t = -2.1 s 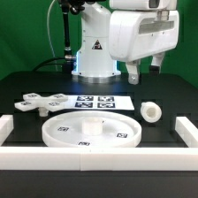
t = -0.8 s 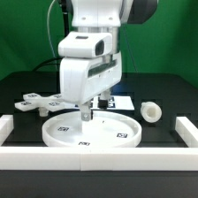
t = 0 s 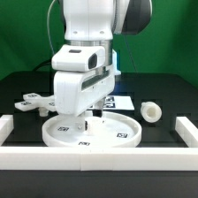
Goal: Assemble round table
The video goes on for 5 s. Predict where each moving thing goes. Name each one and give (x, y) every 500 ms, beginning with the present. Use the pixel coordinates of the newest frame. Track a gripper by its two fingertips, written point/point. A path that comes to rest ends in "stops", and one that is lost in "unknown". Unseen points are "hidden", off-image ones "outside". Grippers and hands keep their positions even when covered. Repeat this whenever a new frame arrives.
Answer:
white round tabletop: (92, 130) (91, 131) (91, 131) (110, 133) (124, 134) (134, 134) stops
gripper: (82, 130)/(95, 119) (82, 129)/(90, 122) (82, 129)/(90, 122) (95, 131)/(102, 124) (118, 133)/(123, 126) (126, 133)/(130, 126) (124, 136)/(131, 124) (125, 109)/(141, 101) (149, 101)/(168, 96) (150, 100)/(169, 93) (149, 95)/(172, 91)

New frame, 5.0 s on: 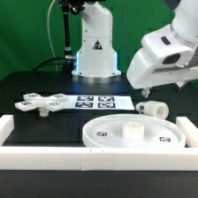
white cylindrical table leg: (153, 110) (153, 110) (153, 110) (153, 110) (153, 110) (153, 110) (153, 106) (148, 88) (145, 83) (141, 77) (141, 79)
gripper: (149, 95)/(172, 91) (146, 96)/(169, 92) (144, 98)/(168, 95) (143, 102)/(167, 100) (144, 107)/(168, 105) (144, 112)/(168, 110) (149, 112)/(164, 110) (141, 88)/(156, 84) (139, 87)/(155, 83) (135, 77)/(151, 73) (133, 79)/(150, 75)

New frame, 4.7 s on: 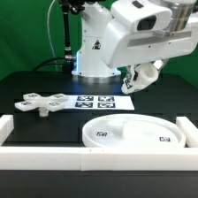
white cylindrical table leg: (141, 78) (141, 79) (138, 81) (134, 84) (135, 89) (138, 93) (139, 98) (139, 103) (136, 105) (134, 106) (134, 106)
gripper: (134, 79)/(150, 75) (133, 76)/(151, 73) (130, 78)/(149, 76) (121, 75)/(141, 76) (127, 82)/(146, 82) (129, 88)/(148, 87) (131, 91)/(150, 91) (129, 96)/(148, 96) (127, 97)/(146, 97) (119, 92)/(149, 92) (114, 76)/(146, 76)

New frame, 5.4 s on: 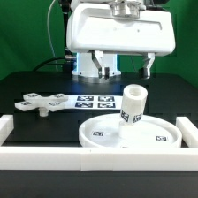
white round tabletop: (130, 133) (130, 133) (130, 133) (130, 133) (130, 133) (130, 133) (129, 133) (128, 133) (123, 133) stops
white cylindrical table leg: (134, 106) (134, 106) (134, 106) (134, 106) (134, 106) (134, 106) (133, 106) (131, 106) (125, 105) (124, 105) (123, 104)
gripper: (109, 77)/(141, 78) (119, 80)/(151, 77) (112, 76)/(144, 72) (115, 82)/(147, 78) (117, 90)/(150, 87) (119, 97)/(152, 93) (118, 102)/(148, 98) (122, 101)/(143, 98) (114, 96)/(136, 94) (115, 96)/(136, 94) (110, 95)/(132, 93)

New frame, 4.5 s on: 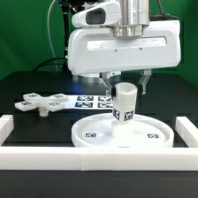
white round tabletop: (123, 132) (122, 132) (121, 132) (126, 133) (130, 133) (134, 134) stops
white cylindrical table leg: (124, 105) (123, 104) (122, 104) (123, 105) (124, 105) (126, 105) (128, 105) stops
gripper: (115, 96)/(136, 94) (110, 95)/(132, 93) (111, 95)/(133, 93) (113, 95)/(134, 94) (118, 94)/(135, 93) (115, 96)/(125, 95) (123, 94)/(125, 94) (127, 94)/(127, 94) (118, 95)/(131, 93) (114, 96)/(140, 94) (113, 96)/(146, 93)

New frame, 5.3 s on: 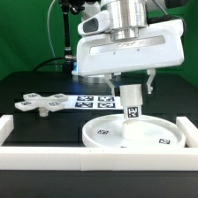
white cylindrical table leg: (132, 105) (132, 105) (129, 106) (132, 106) (134, 107) stops
gripper: (118, 96)/(145, 94) (121, 96)/(142, 94) (120, 97)/(135, 97) (130, 96)/(135, 98) (129, 96)/(136, 100) (125, 97)/(149, 98) (119, 99)/(151, 97) (125, 101)/(157, 97) (123, 104)/(149, 98) (131, 106)/(144, 99) (137, 106)/(136, 98)

